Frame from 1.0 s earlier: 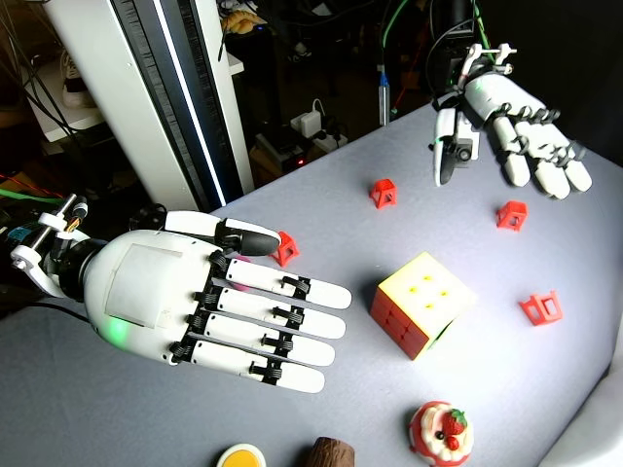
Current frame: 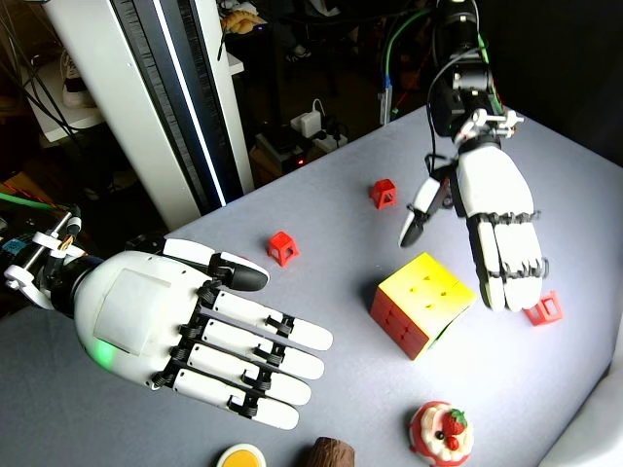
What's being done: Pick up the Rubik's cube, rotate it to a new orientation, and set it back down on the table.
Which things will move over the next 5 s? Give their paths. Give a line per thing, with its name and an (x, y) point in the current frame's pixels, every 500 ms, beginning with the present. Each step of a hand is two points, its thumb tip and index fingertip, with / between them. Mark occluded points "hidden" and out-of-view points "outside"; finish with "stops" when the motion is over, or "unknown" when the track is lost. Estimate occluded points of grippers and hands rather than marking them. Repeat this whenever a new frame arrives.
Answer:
Rubik's cube: (422, 306) (422, 306) (419, 302) (414, 287) (413, 263) (411, 247) (412, 241) (422, 241) (429, 242) (433, 249) (428, 273)
left robot hand: (267, 280)/(331, 341) (267, 286)/(329, 345) (268, 284)/(329, 344) (272, 280)/(336, 334) (295, 269)/(366, 313) (327, 251)/(404, 291) (332, 232)/(410, 265) (321, 210)/(397, 233) (309, 185)/(380, 202) (296, 165)/(363, 178) (287, 161)/(359, 180)
right robot hand: (403, 245)/(496, 309) (397, 264)/(477, 332) (395, 267)/(466, 332) (392, 253)/(452, 313) (387, 226)/(439, 278) (379, 207)/(429, 249) (377, 203)/(431, 241) (381, 205)/(439, 240) (387, 207)/(447, 240) (395, 214)/(457, 247) (401, 236)/(466, 278)

